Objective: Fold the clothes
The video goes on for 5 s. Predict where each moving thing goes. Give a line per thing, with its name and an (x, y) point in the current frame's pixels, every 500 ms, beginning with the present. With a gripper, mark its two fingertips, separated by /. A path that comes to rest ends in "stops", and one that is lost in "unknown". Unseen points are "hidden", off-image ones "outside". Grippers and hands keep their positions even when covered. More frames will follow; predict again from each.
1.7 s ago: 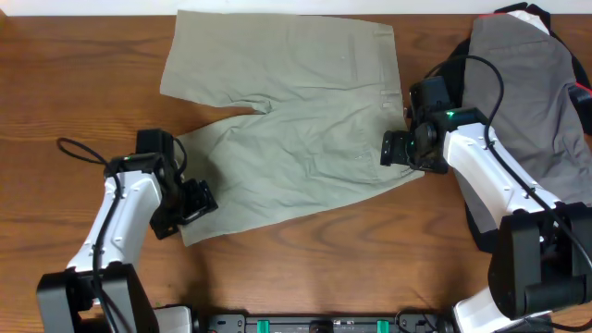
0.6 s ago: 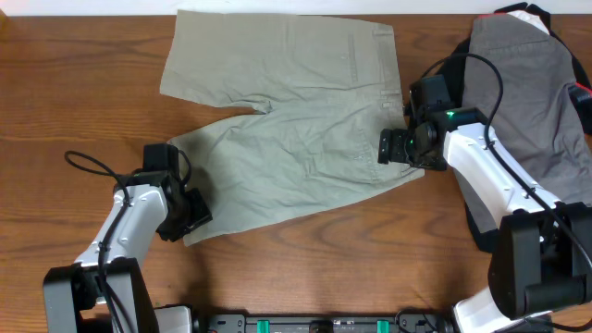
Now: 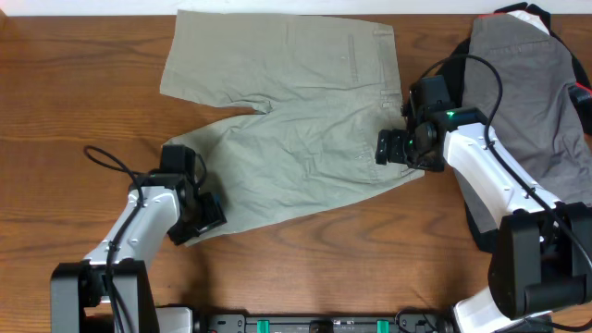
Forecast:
khaki green shorts: (289, 118) (289, 118) (289, 118) (289, 118) (289, 118) (287, 118) (287, 118) (286, 118) (286, 118) (293, 118) (309, 117)
robot's left gripper: (195, 231)/(220, 220) (206, 229)/(207, 228) (190, 240)/(214, 228) (184, 237)/(208, 225) (183, 242)/(207, 230) (201, 235)/(202, 234) (201, 232)/(202, 231) (200, 227)/(201, 227) (200, 226)/(201, 225) (200, 224)/(201, 224) (185, 203)/(186, 202)
robot's right gripper: (377, 155)/(414, 161) (377, 156)/(413, 162) (377, 155)/(413, 161) (377, 157)/(414, 162) (377, 157)/(414, 161) (378, 156)/(415, 161) (382, 163)/(414, 168) (392, 165)/(424, 169) (399, 179)/(416, 183) (406, 177)/(406, 177) (425, 177)/(425, 177)

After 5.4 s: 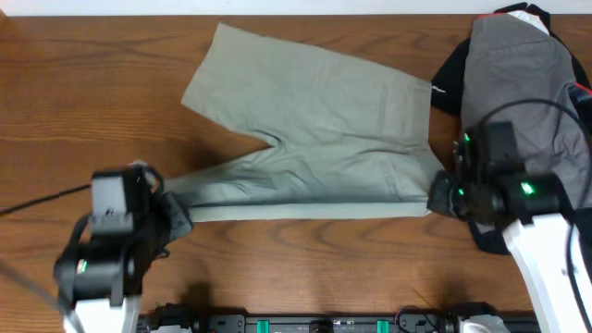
khaki green shorts: (320, 138) (314, 146) (309, 146) (306, 143) (313, 136) stops
robot's left gripper: (171, 210)/(172, 210) (164, 195)/(165, 194) (186, 141)/(187, 141) (198, 113)/(199, 112) (207, 85)/(208, 85) (198, 79)/(218, 74) (184, 85)/(226, 76) (187, 96)/(230, 95) (198, 95)/(239, 96) (234, 94)/(271, 100) (235, 102)/(271, 107)
robot's right gripper: (439, 198)/(439, 198) (452, 199)/(452, 199) (435, 173)/(435, 173) (429, 151)/(429, 151) (436, 136)/(436, 136) (433, 135)/(434, 136) (417, 101)/(457, 117) (401, 135)/(438, 146) (382, 111)/(412, 115) (355, 107)/(379, 106) (372, 90)/(401, 91)

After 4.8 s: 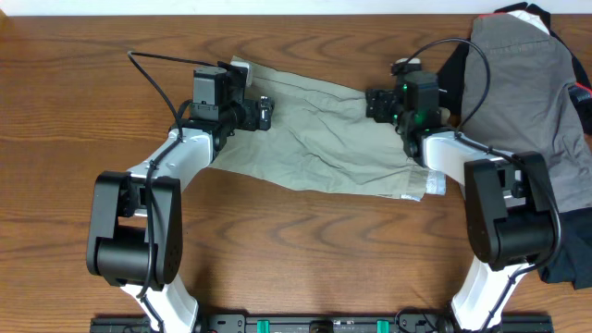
robot's left gripper: (236, 98)/(272, 103) (221, 114)/(258, 115) (188, 109)/(228, 107) (179, 109)/(220, 107) (179, 111)/(220, 108) (179, 111)/(220, 108) (179, 117)/(220, 115) stops
robot's right gripper: (369, 89)/(398, 90) (383, 91)/(426, 94) (398, 126)/(439, 138) (412, 159)/(446, 175) (419, 168)/(448, 182) (418, 162)/(447, 176) (430, 162)/(459, 180) (432, 159)/(459, 178) (421, 159)/(449, 174) (423, 150)/(439, 161) (416, 163)/(416, 163)

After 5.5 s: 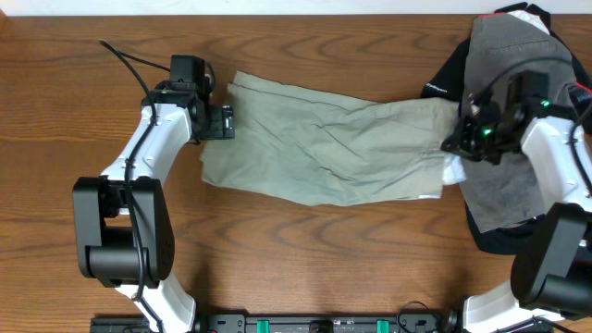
khaki green shorts: (327, 142) (334, 143) (317, 142) (295, 140) (314, 136) (321, 137) (321, 137) (313, 135) (299, 134) (284, 142) (279, 141)
robot's left gripper: (187, 128)/(228, 127) (216, 128)/(253, 128) (218, 132)/(255, 131) (237, 136)/(237, 136) (233, 145)/(233, 145) (217, 149)/(217, 149) (218, 150)/(219, 150) (224, 157)/(225, 157) stops
robot's right gripper: (447, 144)/(447, 144) (453, 125)/(453, 125) (361, 98)/(361, 98) (355, 88)/(355, 88) (394, 86)/(394, 86) (403, 87)/(403, 87) (405, 87)/(405, 87) (404, 88)/(404, 88) (312, 87)/(312, 87) (256, 117)/(256, 117) (234, 132)/(234, 132)

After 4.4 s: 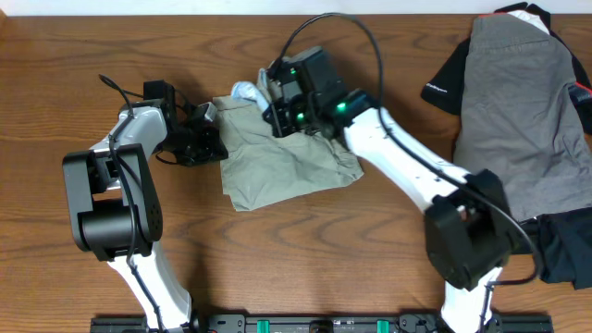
khaki green shorts: (285, 142) (279, 141) (279, 142) (279, 142) (279, 142) (279, 142) (279, 142) (279, 142) (279, 142) (283, 136) (290, 123)
robot's left gripper: (226, 156)/(227, 156) (226, 156)/(227, 156) (225, 156)/(226, 156) (162, 149)/(179, 139) (150, 130)/(168, 120) (150, 130)/(168, 119) (160, 129)/(184, 119) (199, 141)/(226, 138) (213, 144)/(240, 144) (223, 147)/(244, 148) (247, 134)/(248, 133)
robot's right gripper: (262, 117)/(262, 117) (235, 130)/(235, 130) (221, 137)/(246, 129) (277, 122)/(289, 120) (254, 160)/(254, 160) (261, 180)/(261, 180) (254, 163)/(261, 161) (339, 87)/(355, 87) (353, 86)/(369, 86) stops

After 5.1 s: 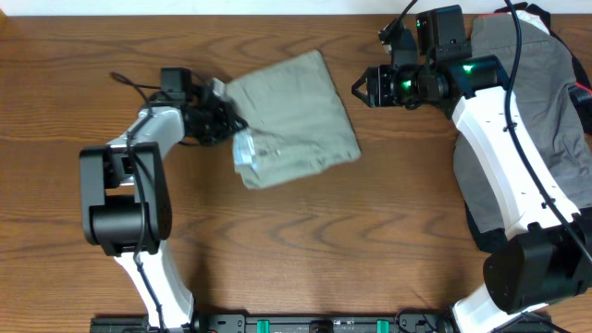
khaki green shorts: (291, 120) (181, 83) (152, 80) stops
robot's left gripper: (241, 122)/(242, 121) (141, 105)/(142, 104) (128, 119)/(128, 117) (139, 115)/(139, 111) (136, 125)/(141, 89) (111, 115)/(137, 85) (123, 109)/(158, 88) stops
robot's right gripper: (353, 89)/(369, 89) (354, 89)/(372, 89) (354, 88)/(373, 87) (354, 88)/(373, 87) (353, 87)/(374, 86) (337, 89)/(371, 71) (358, 73)/(399, 49) (361, 79)/(402, 56) (386, 69)/(438, 37) (431, 130)/(488, 111) (420, 178)/(472, 162)

